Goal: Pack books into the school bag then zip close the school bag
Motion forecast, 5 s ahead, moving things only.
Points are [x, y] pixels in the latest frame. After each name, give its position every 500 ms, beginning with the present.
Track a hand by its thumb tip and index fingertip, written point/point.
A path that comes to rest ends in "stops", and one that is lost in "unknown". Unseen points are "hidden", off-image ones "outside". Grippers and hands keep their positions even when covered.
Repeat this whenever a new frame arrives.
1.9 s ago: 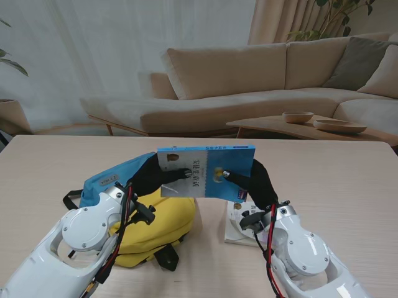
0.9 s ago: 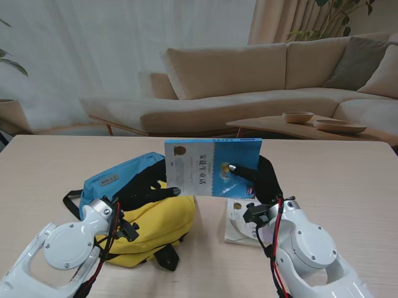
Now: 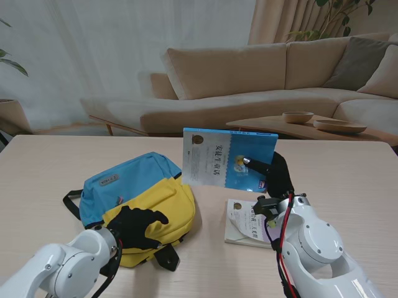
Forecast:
blue and white book: [228, 160] [230, 160] [219, 182] [201, 208] [183, 217] [165, 221] [151, 218] [145, 208] [139, 200] [136, 199] [135, 199]
left robot hand: [161, 245]/[167, 222] [151, 235]/[160, 223] [145, 210]/[151, 199] [139, 192]/[144, 181] [137, 183]/[142, 171] [137, 182]/[143, 172] [138, 185]/[143, 175] [138, 187]/[142, 177] stops
right robot hand: [244, 160]/[255, 153] [245, 160]/[256, 153] [236, 179]/[246, 168] [218, 201]/[226, 187] [199, 210]/[207, 197] [179, 215]/[187, 203] [162, 214]/[171, 202] [153, 208]/[162, 195] [148, 203]/[155, 189] [144, 203]/[152, 189] [143, 202]/[151, 188]

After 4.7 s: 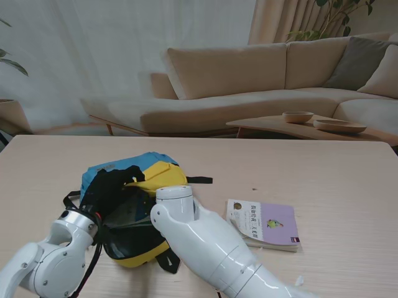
left robot hand: [138, 189]/[144, 180] [138, 189]/[143, 180] [138, 189]/[143, 179] [139, 186]/[144, 176] [140, 185]/[145, 174] [139, 186]/[144, 176] [141, 199]/[148, 191] [142, 220]/[148, 212] [144, 236]/[148, 225] [156, 230]/[158, 210] [165, 222]/[168, 199]
right robot hand: [143, 203]/[150, 189] [144, 202]/[152, 187] [145, 202]/[154, 184] [154, 209]/[161, 185] [160, 205]/[159, 187] [171, 211]/[165, 193] [203, 206]/[196, 190] [233, 190]/[228, 175] [252, 178]/[250, 165] [262, 189]/[260, 175] [269, 202]/[266, 187]

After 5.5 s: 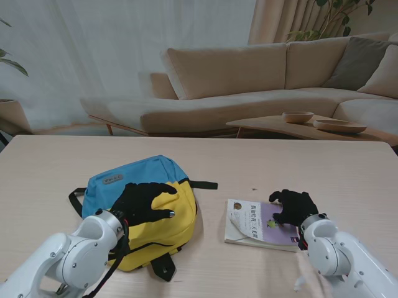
purple and white book: [262, 225] [261, 225] [262, 226] [263, 227] [263, 228] [262, 230] [262, 233] [263, 239] [264, 242] stops
left robot hand: [173, 214]/[177, 191] [174, 215]/[177, 193] [173, 215]/[176, 193] [173, 216]/[175, 194] [172, 216]/[175, 194] [172, 217]/[174, 195] [170, 218]/[173, 196] [170, 219]/[173, 196] [169, 219]/[172, 196] [170, 220]/[173, 197] [172, 222]/[176, 198]
right robot hand: [274, 217]/[270, 200] [275, 224]/[269, 201] [278, 226]/[268, 203] [279, 228]/[268, 204] [277, 234]/[268, 205] [277, 237]/[267, 205] [276, 235]/[265, 203] [279, 232]/[268, 212] [279, 230]/[271, 213] [280, 236]/[276, 213] [282, 250]/[278, 216]

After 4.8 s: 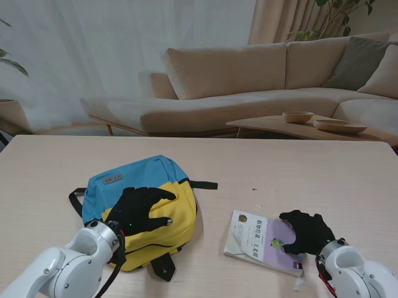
purple and white book: [265, 242] [264, 243] [263, 245] [266, 244] [271, 224] [256, 193] [230, 190] [215, 192] [207, 192] [202, 189] [191, 184]
left robot hand: [172, 222]/[175, 197] [172, 222]/[176, 198] [171, 222]/[175, 198] [170, 222]/[175, 198] [173, 216]/[177, 192] [177, 212]/[182, 186] [188, 202]/[190, 167] [194, 196]/[196, 166] [193, 192]/[193, 176] [187, 188]/[186, 172] [172, 184]/[170, 168]
right robot hand: [282, 248]/[280, 216] [282, 251]/[275, 215] [280, 248]/[278, 220] [284, 240]/[281, 219] [297, 212]/[292, 202] [280, 184]/[277, 174] [256, 181]/[253, 171] [241, 185]/[239, 173] [233, 187]/[230, 176] [229, 181]/[222, 168] [232, 183]/[232, 153]

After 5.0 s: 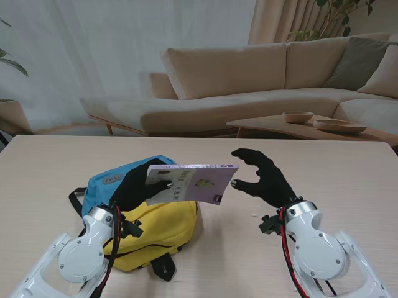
purple and white book: [191, 184] [198, 178] [208, 178] [210, 180] [215, 174] [223, 166] [226, 166] [226, 168] [218, 186] [201, 217] [181, 236]
left robot hand: [172, 184]/[170, 168] [179, 180]/[170, 161] [190, 178]/[178, 163] [190, 181]/[180, 165] [182, 192]/[182, 164] [162, 226]/[169, 200] [153, 249]/[161, 226] [147, 236]/[155, 226] [142, 214]/[148, 204] [134, 191]/[139, 180] [131, 180]/[136, 169]
right robot hand: [232, 183]/[232, 153] [226, 184]/[231, 154] [224, 179]/[234, 164] [224, 179]/[235, 166] [229, 173]/[241, 163] [238, 167]/[249, 159] [241, 166]/[252, 159] [240, 168]/[252, 161] [233, 183]/[244, 173] [216, 209]/[226, 196] [197, 227]/[207, 212]

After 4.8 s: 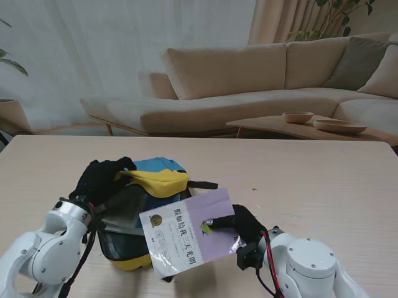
purple and white book: [190, 232] [168, 243] [152, 248] [145, 236] [144, 217] [143, 205] [140, 197] [139, 196] [140, 195] [139, 196] [138, 198]
left robot hand: [131, 179]/[136, 168] [131, 181]/[136, 171] [131, 182]/[136, 172] [131, 182]/[137, 173] [133, 185]/[138, 177] [135, 191]/[141, 182] [136, 195]/[142, 186] stops
right robot hand: [206, 223]/[216, 209] [183, 234]/[193, 218] [166, 239]/[176, 223] [157, 228]/[168, 214] [154, 214]/[164, 200] [152, 205]/[162, 191] [148, 199]/[157, 186] [148, 199]/[157, 184] [152, 200]/[161, 182] [151, 201]/[160, 183] [148, 203]/[157, 185]

